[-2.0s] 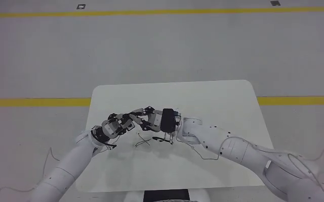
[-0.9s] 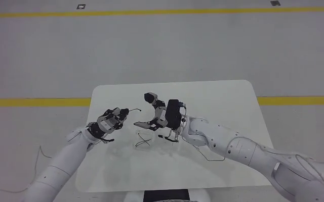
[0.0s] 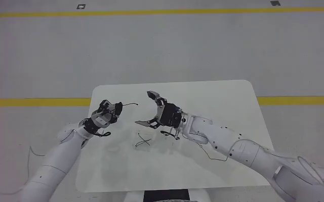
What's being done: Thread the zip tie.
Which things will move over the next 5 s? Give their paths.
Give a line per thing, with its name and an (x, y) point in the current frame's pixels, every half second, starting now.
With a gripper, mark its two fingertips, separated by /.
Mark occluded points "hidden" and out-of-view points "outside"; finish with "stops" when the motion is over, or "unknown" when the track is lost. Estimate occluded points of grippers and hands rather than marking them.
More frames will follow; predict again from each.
black zip tie: (127, 105) (127, 104) (121, 106) (120, 109) (124, 108) (125, 109) (125, 107) (125, 105) (126, 106) stops
robot's left gripper: (123, 105)/(123, 105) (122, 105)/(122, 104) (116, 106)/(116, 106) (115, 109)/(115, 109) (118, 108)/(118, 108) (118, 108)/(118, 108) (118, 106)/(118, 106) (118, 103)/(118, 103) (120, 106)/(119, 106) stops
robot's right gripper: (135, 125)/(149, 91) (136, 121)/(151, 87) (138, 118)/(145, 87) (140, 128)/(144, 96) (139, 131)/(145, 97) (135, 129)/(145, 98) (128, 126)/(139, 108) (130, 121)/(140, 111) (142, 107)/(142, 117) (145, 105)/(139, 119) (138, 105)/(135, 115)

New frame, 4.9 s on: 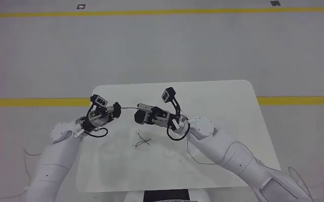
black zip tie: (128, 108) (128, 108) (128, 109) (128, 111) (129, 111) (129, 114) (129, 117) (129, 118) stops
robot's left gripper: (121, 107)/(121, 107) (121, 107)/(121, 107) (121, 108)/(121, 108) (122, 109)/(121, 109) (129, 117)/(112, 106) (134, 126)/(119, 109) (136, 126)/(121, 110) (138, 127)/(126, 113) (135, 121)/(134, 119) stops
robot's right gripper: (140, 104)/(136, 116) (135, 108)/(134, 111) (135, 107)/(135, 109) (135, 109)/(135, 109) (135, 110)/(134, 110) (138, 111)/(137, 111) (136, 113)/(136, 113) (135, 117)/(135, 117) stops

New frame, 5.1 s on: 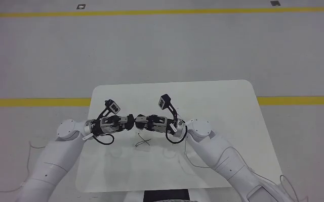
black zip tie: (127, 120) (127, 120) (126, 121) (125, 122) (113, 116) (100, 109) stops
robot's left gripper: (135, 120)/(134, 120) (135, 120)/(134, 120) (132, 120)/(132, 119) (133, 121)/(133, 121) (121, 114)/(121, 114) (108, 106)/(108, 106) stops
robot's right gripper: (135, 119)/(135, 120) (134, 120)/(134, 120) (138, 114)/(137, 119) (156, 101)/(145, 117) (156, 101)/(145, 117) (156, 101)/(145, 117) (138, 123)/(157, 117) (136, 132)/(156, 121) (135, 147)/(153, 127) (134, 150)/(151, 129) (130, 151)/(147, 130)

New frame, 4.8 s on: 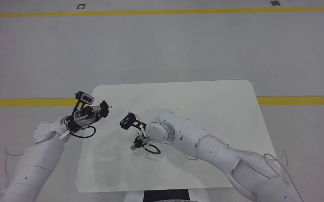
black zip tie: (144, 140) (144, 140) hidden hidden hidden hidden hidden hidden hidden hidden (138, 128)
robot's right gripper: (130, 151)/(148, 130) (129, 150)/(147, 130) (131, 149)/(148, 129) (141, 141)/(142, 139) (141, 142)/(144, 138) (141, 141)/(142, 139) (140, 141)/(143, 137) (142, 139)/(142, 139) (139, 138)/(139, 138) (136, 134)/(137, 134) (135, 130)/(135, 130)

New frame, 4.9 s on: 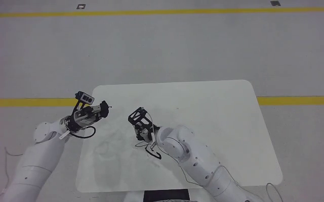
black zip tie: (100, 109) (101, 107) (103, 108) (109, 109) (111, 109) stops
black zip tie: (139, 131) (137, 116) (139, 101) (139, 96) (137, 95) (135, 95) (133, 95) (133, 95) (131, 96) (129, 97) (127, 97)
robot's left gripper: (108, 106)/(108, 106) (110, 105)/(109, 104) (112, 106)/(112, 106) (116, 107)/(116, 107) (121, 106)/(120, 106) stops
robot's right gripper: (135, 130)/(135, 130) (134, 120)/(134, 120) (136, 99)/(137, 99) (138, 94)/(139, 94) (137, 92)/(137, 92) (134, 93)/(135, 93) (132, 93)/(132, 93) (132, 94)/(132, 94) (130, 94)/(130, 94) (129, 94)/(129, 94) (127, 95)/(127, 95)

